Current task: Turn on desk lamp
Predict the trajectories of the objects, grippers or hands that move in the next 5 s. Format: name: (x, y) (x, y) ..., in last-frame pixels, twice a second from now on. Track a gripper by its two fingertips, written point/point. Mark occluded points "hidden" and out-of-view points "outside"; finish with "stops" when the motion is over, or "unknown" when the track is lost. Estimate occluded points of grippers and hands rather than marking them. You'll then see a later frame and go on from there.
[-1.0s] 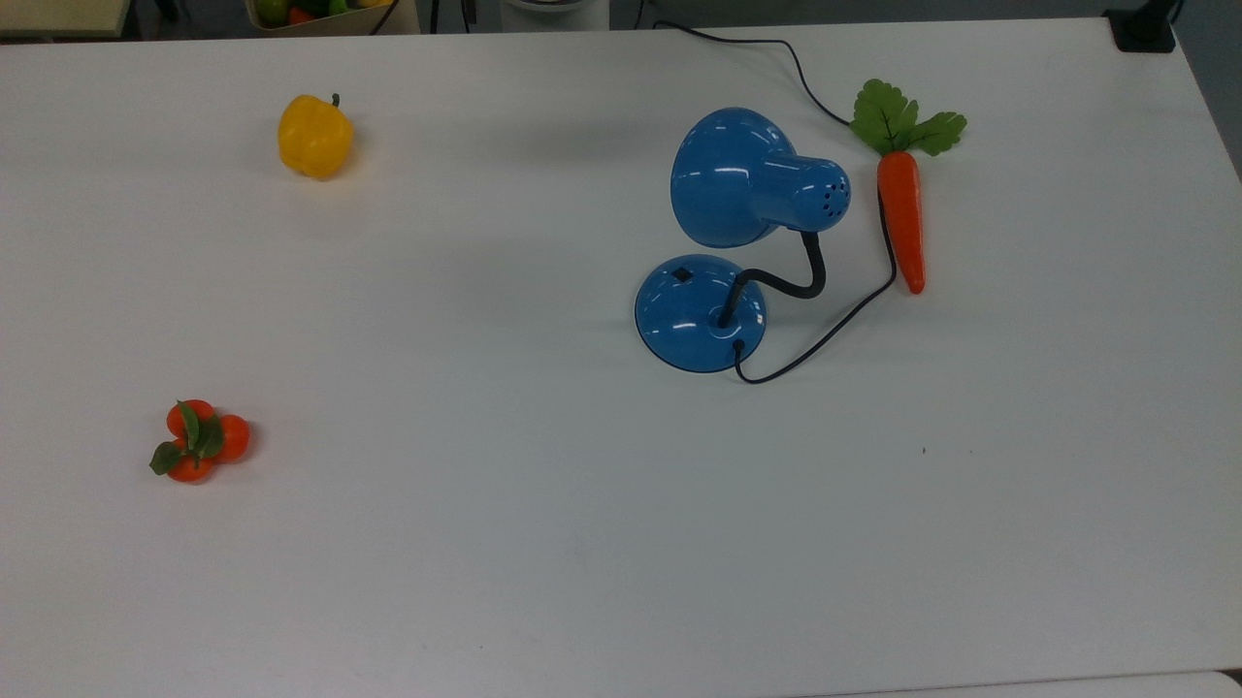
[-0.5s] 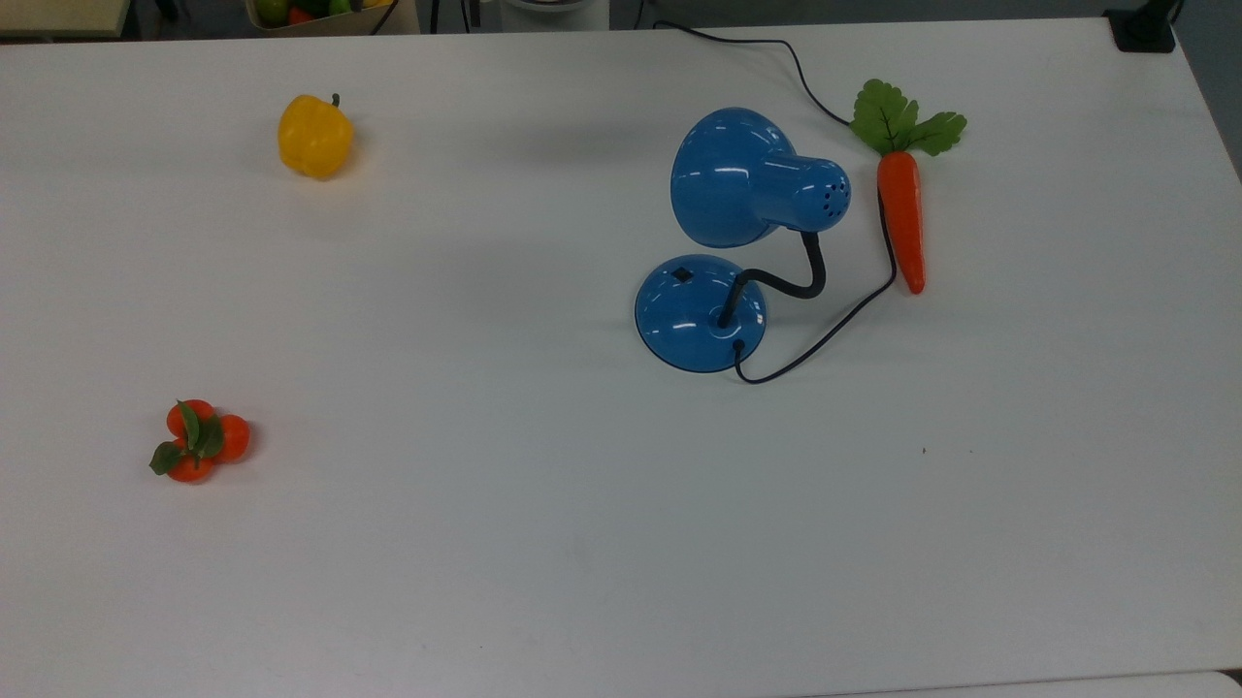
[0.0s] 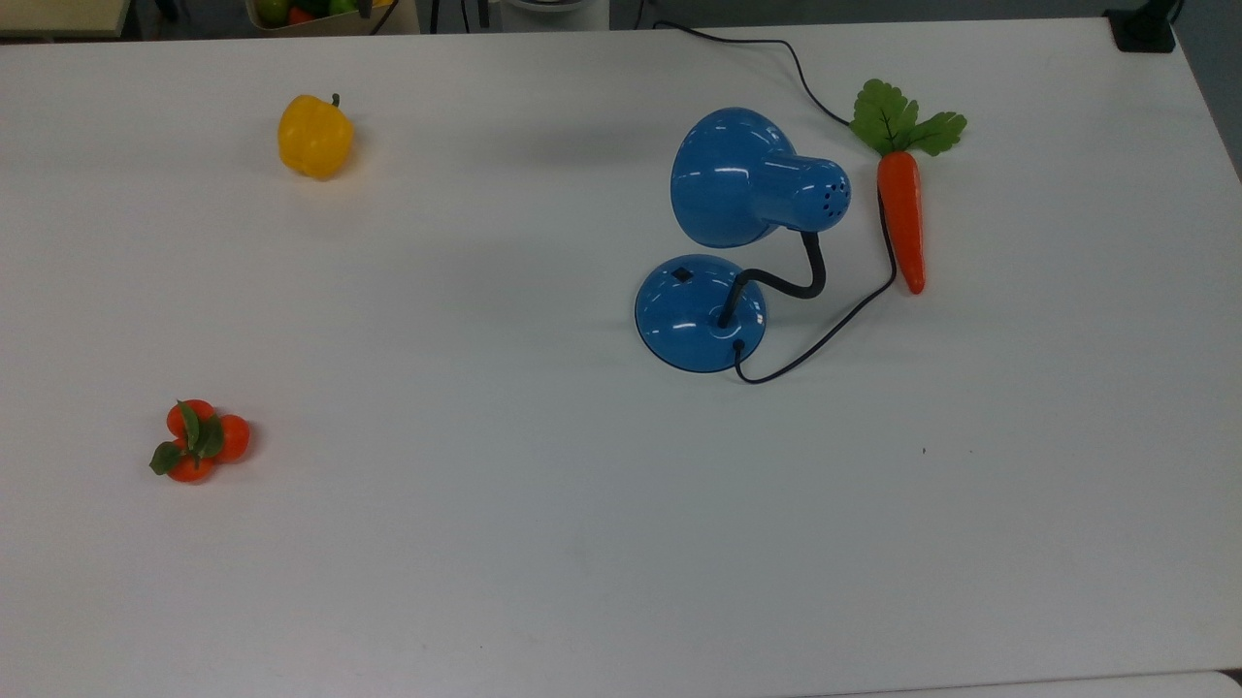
gripper: (377, 13)/(483, 23) (400, 25)/(463, 30) (432, 36)/(433, 36) (502, 90)/(503, 90) (602, 163)/(603, 163) (652, 221)/(653, 221) (671, 264)/(671, 264) (673, 271)/(674, 271) (675, 272)/(676, 272) (678, 273)/(678, 273) (682, 279)/(683, 279)

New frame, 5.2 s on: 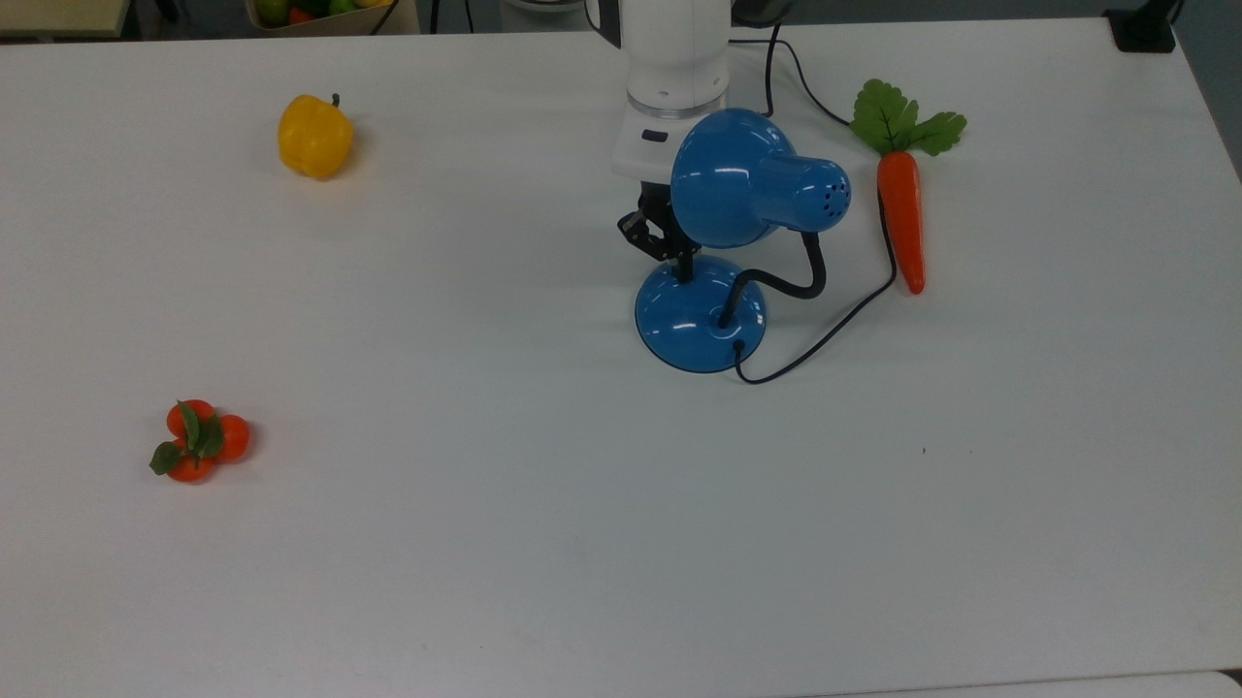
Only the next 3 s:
gripper: (682, 279)/(683, 279) (684, 280)/(684, 280) (687, 285)/(687, 285) (676, 265)/(677, 265) (603, 172)/(603, 172) (497, 73)/(498, 73) (419, 22)/(443, 24)

